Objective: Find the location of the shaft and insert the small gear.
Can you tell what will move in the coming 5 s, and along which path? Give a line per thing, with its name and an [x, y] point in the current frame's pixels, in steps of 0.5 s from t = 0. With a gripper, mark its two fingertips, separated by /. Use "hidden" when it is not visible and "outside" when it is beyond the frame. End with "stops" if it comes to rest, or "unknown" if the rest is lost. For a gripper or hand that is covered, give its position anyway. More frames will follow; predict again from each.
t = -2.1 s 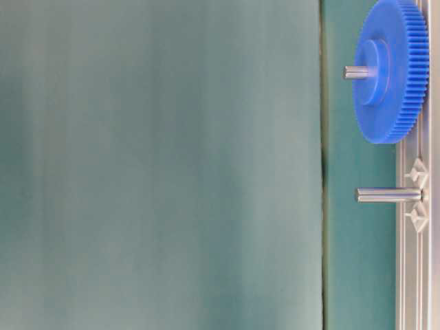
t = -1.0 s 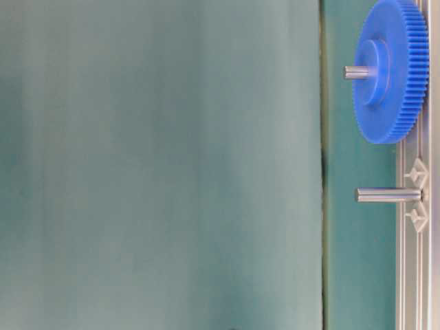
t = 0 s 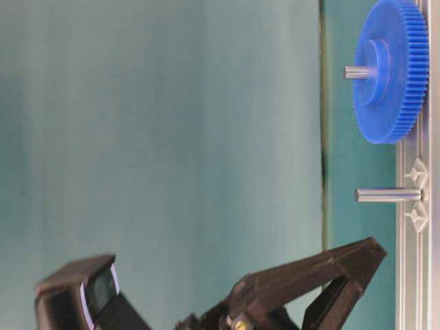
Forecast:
robot's left gripper: [365, 251]/[367, 252] [395, 231]/[397, 232] [439, 237]/outside outside outside [438, 236]/outside outside outside outside outside outside

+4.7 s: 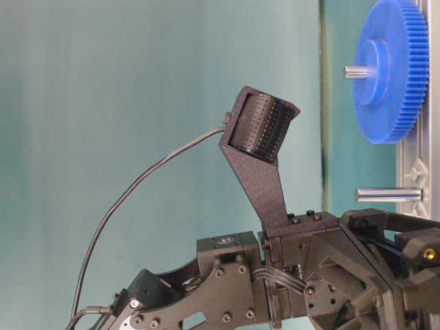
small blue gear: hidden hidden [429, 250] [364, 235] [345, 233] [330, 224] [316, 207] [339, 197] [349, 193] stops
robot's left gripper: outside outside [396, 236]/outside [317, 224]/[345, 249] [304, 218]/[329, 240] [295, 213]/[317, 233] [281, 197]/[301, 210] [302, 189]/[324, 200] [313, 185]/[336, 194] [315, 181]/[338, 188] [317, 197]/[341, 207]

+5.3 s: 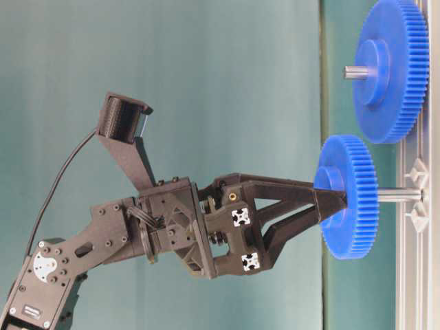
robot's left gripper: [316, 196]/[339, 205] [319, 192]/[343, 202] [322, 194]/[346, 204] [316, 203]/[339, 212] [318, 195]/[342, 205] [323, 197]/[347, 209] [318, 192]/[341, 204] [315, 185]/[338, 196] stops

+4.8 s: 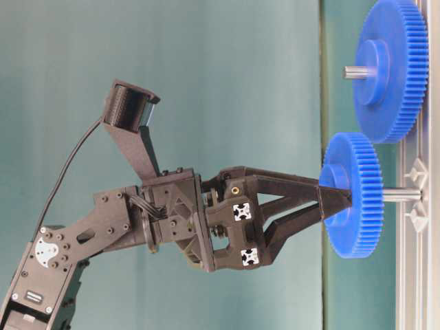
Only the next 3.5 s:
small blue gear: [352, 195] [352, 195] [372, 195] [388, 196] stops
robot's left gripper: [318, 189]/[340, 199] [310, 183]/[339, 194] [295, 186]/[323, 199] [278, 188]/[302, 200] [279, 188]/[303, 200] stops

